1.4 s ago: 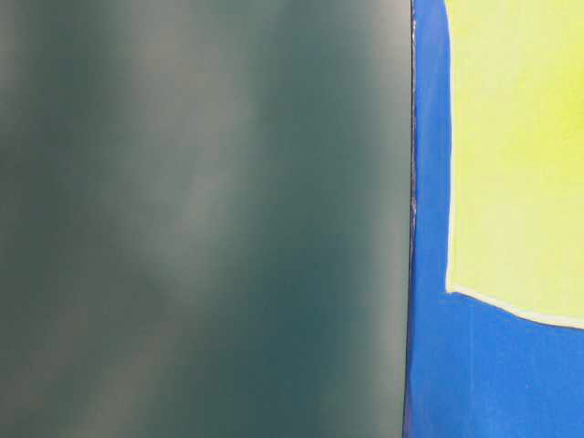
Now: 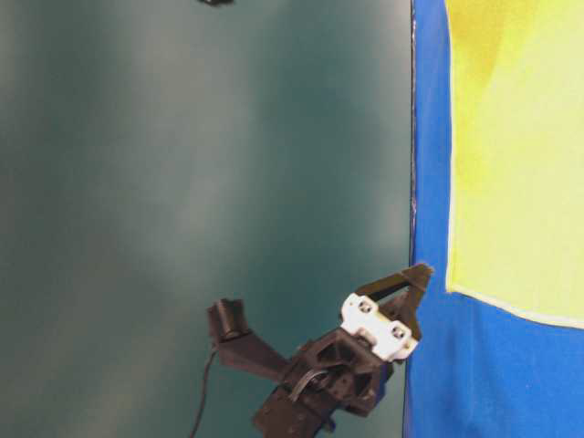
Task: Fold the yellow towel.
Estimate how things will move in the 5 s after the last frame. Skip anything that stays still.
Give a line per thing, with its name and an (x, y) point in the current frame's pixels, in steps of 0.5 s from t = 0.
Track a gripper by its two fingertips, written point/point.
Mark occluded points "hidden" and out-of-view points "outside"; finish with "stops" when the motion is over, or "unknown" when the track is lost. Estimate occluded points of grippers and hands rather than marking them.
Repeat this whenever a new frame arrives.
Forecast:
yellow towel: (534, 151) (532, 151) (530, 151) (531, 151) (535, 151) (539, 151) (555, 151) (562, 152) stops
robot's left gripper: (401, 291)/(421, 261) (435, 284)/(459, 254) (453, 271)/(457, 267) (421, 272)/(425, 268) (408, 268)/(411, 265) (457, 278)/(463, 277) (559, 293)/(569, 295) outside (579, 301)/outside (484, 282)/(533, 288) (485, 273)/(529, 268)
robot's right gripper: outside (463, 6)/outside (457, 1)/outside (412, 2)/outside outside outside outside outside outside outside outside

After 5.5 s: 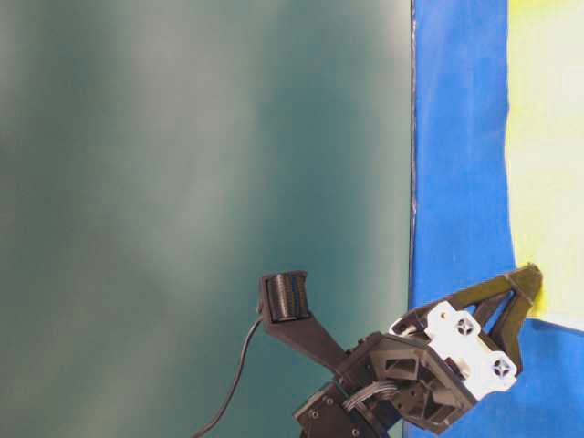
yellow towel: (563, 155) (562, 155) (552, 157) (508, 138) (464, 119) (420, 101) (417, 75) (412, 38) (426, 11) (509, 63) (515, 121)
robot's left gripper: (502, 281)/(543, 268) (522, 279)/(535, 276) (506, 287)/(512, 285) (347, 273)/(350, 271) (342, 266)/(344, 264) (315, 139)/(318, 137) (301, 14)/(304, 7) outside outside (496, 32)/(506, 25) (541, 112)/(552, 108)
robot's right gripper: outside outside outside outside outside (303, 45)/(299, 34) (282, 141)/(278, 129) (288, 102)/(284, 90) (308, 50)/(303, 39) (356, 163)/(351, 152) (359, 192)/(353, 181)

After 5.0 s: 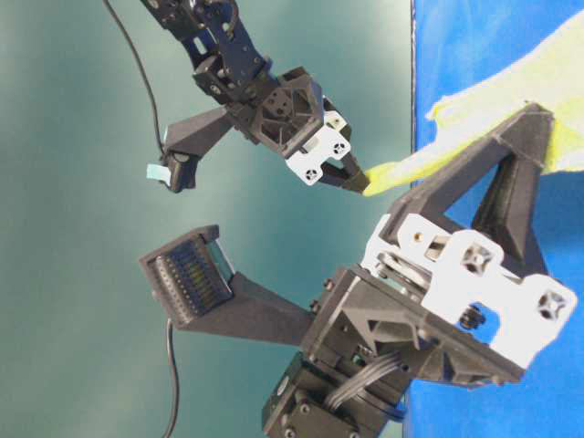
yellow towel: (516, 123) (520, 132) (525, 157) (525, 157) (525, 157) (525, 157) (525, 157) (525, 157) (525, 157) (508, 154) (499, 153)
robot's left gripper: (541, 112)/(553, 109) (527, 137)/outside (429, 237)/(490, 262) (280, 357)/(289, 385) outside outside (322, 302)/(334, 281) (422, 251)/(444, 218) (441, 228)/(445, 223) (405, 221)/(409, 216) (389, 226)/(393, 221)
robot's right gripper: (360, 192)/(354, 181) (364, 200)/(346, 166) (336, 179)/(320, 146) (247, 88)/(246, 73) outside/(269, 1) outside (356, 86)/(344, 61) (448, 128)/(427, 100) (454, 121)/(446, 111) (426, 115)/(419, 105) (398, 116)/(391, 106)

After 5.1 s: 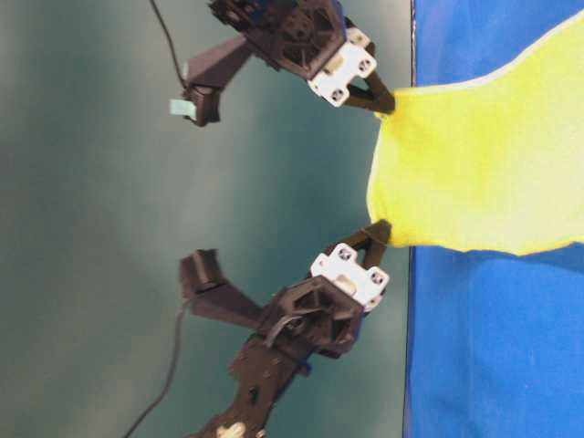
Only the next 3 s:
yellow towel: (497, 153) (506, 146) (540, 137) (543, 141) stops
robot's left gripper: (382, 225)/(386, 221) (431, 227)/(438, 225) (558, 225)/(571, 226) (565, 232)/(578, 233) (450, 236)/(509, 248) (282, 320)/(301, 353) outside
robot's right gripper: (392, 113)/(384, 103) (436, 68)/(424, 63) (525, 33)/(506, 31) (535, 50)/(511, 47) (538, 10)/(482, 22) outside outside

